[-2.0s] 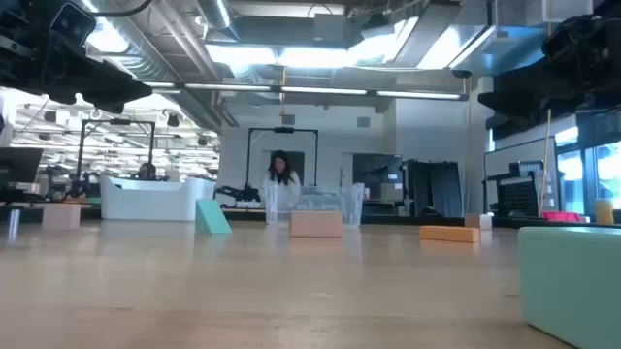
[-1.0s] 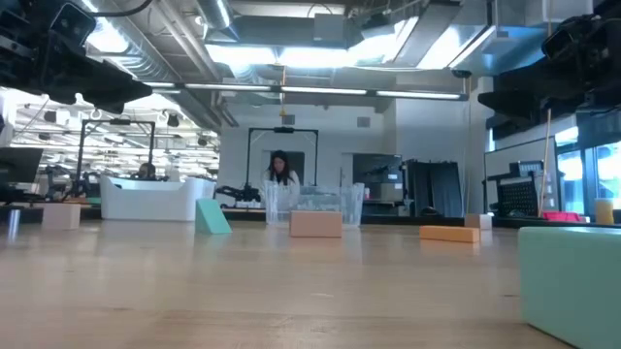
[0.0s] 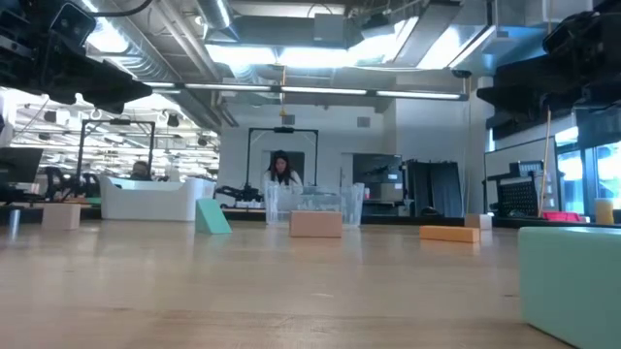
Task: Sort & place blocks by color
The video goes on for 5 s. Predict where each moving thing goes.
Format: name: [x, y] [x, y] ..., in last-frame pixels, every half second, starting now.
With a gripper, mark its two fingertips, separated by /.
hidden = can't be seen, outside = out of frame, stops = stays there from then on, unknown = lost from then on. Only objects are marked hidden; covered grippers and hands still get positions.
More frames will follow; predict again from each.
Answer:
robot's left gripper: [147, 91]/[129, 81] [147, 91]/[129, 81] [159, 73]/[149, 60] [164, 46]/[160, 33] [168, 30]/[166, 12] [168, 30]/[166, 12] [167, 31]/[165, 14] [160, 10]/outside [171, 0]/outside stops
robot's right gripper: [495, 75]/[477, 95] [483, 62]/[477, 83] [468, 51]/[473, 65] [476, 71]/[477, 78] [455, 118]/[466, 123] [451, 146]/[460, 151] [438, 154]/[445, 165] [439, 189]/[445, 195] [440, 215]/[443, 215] [451, 232]/[454, 230] [454, 248]/[456, 245]

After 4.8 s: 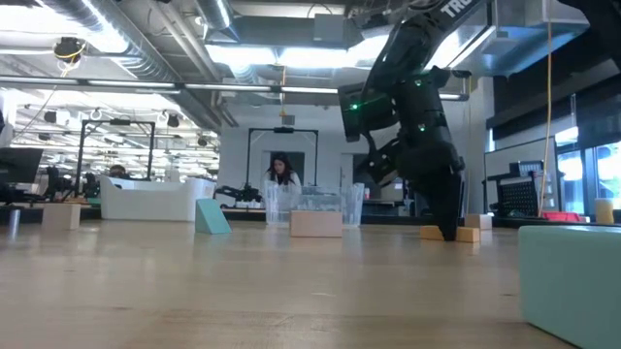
orange flat block: [449, 234] [446, 233] [387, 204] [351, 154] [337, 165] [334, 192] hidden hidden hidden hidden hidden
robot's left gripper: outside [169, 0]/outside [170, 18]/[170, 5] [173, 38]/[176, 27] [176, 48]/[180, 38] [175, 50]/[181, 41] [175, 50]/[181, 40] [175, 48]/[177, 37] [179, 48]/[173, 36] [196, 82]/[174, 76] [220, 158]/[197, 158]
robot's right gripper: [455, 247]/[458, 244] [449, 246]/[451, 244] [389, 203]/[392, 202] [339, 135]/[344, 136] [333, 168]/[339, 170] [332, 201]/[338, 202] [321, 179]/[332, 183] [322, 76]/[326, 85] [357, 3]/[357, 19] outside outside

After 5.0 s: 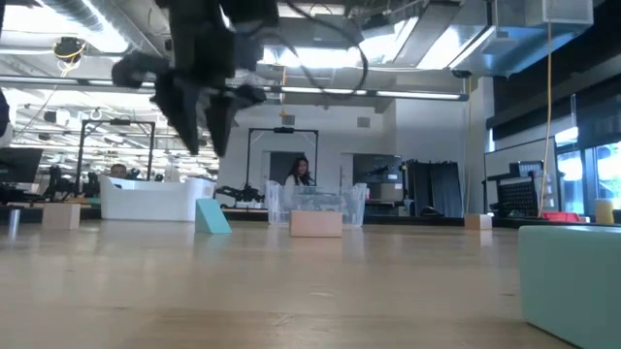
teal triangular block: [211, 217] [211, 217] [211, 217] [211, 217] [211, 217] [215, 211] [233, 172] [234, 120] [196, 143] [171, 176] hidden
robot's left gripper: [220, 158]/[197, 158] [217, 191]/[193, 192] [224, 193]/[201, 194] [227, 193]/[204, 195] [221, 228]/[198, 231] [214, 234]/[199, 237] [237, 173]/[229, 176] [232, 126]/[233, 128] [194, 151]/[202, 153] [170, 189]/[179, 191] [162, 197]/[176, 200]

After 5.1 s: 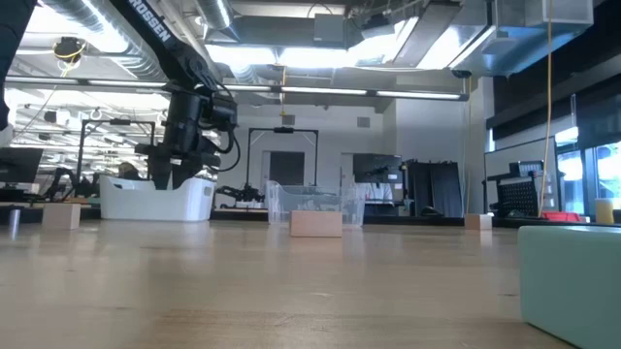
robot's left gripper: [162, 197]/[176, 200] [164, 166]/[175, 168] [134, 121]/[138, 117] [64, 132]/[61, 125] [68, 179]/[64, 180] [66, 197]/[65, 202] [67, 199]/[65, 202] [66, 195]/[62, 195] [73, 200]/[67, 202] [73, 215]/[66, 221] [70, 224]/[64, 231]

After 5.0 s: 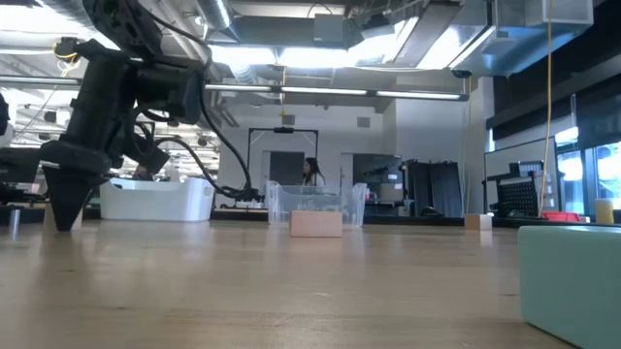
pale pink cube: [63, 216] [61, 210] [73, 98] hidden hidden hidden hidden hidden hidden hidden hidden
robot's left gripper: [70, 224]/[64, 231] [66, 216]/[63, 220] [82, 111]/[73, 98] outside outside outside outside outside outside [106, 46]/[115, 35] [116, 51]/[123, 42]
robot's right gripper: outside outside outside outside outside outside outside outside outside [377, 11]/[363, 29] [354, 64]/[337, 82]

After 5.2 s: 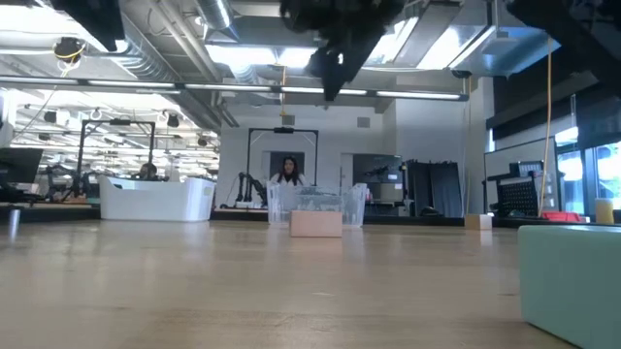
pink rectangular block: [316, 224] [316, 224] [316, 224] [316, 224] [316, 224] [288, 207] [240, 174] [212, 123] [197, 88] [187, 28] [176, 2]
robot's left gripper: [116, 50]/[122, 40] [112, 39]/[117, 26] [108, 29]/[107, 14] [102, 25]/[98, 8] [102, 24]/[98, 8] [102, 24]/[98, 8] [102, 25]/[100, 8] [100, 26]/[100, 8] [96, 55]/[98, 45] [118, 54]/[120, 48] [141, 25]/[137, 15]
robot's right gripper: [349, 81]/[331, 101] [317, 156]/[299, 168] [292, 181]/[286, 187] [309, 221]/[303, 223] [311, 252]/[306, 248] [293, 247]/[291, 245] [219, 169]/[223, 168] [192, 118]/[200, 118] [178, 88]/[187, 90] outside/[175, 7] outside

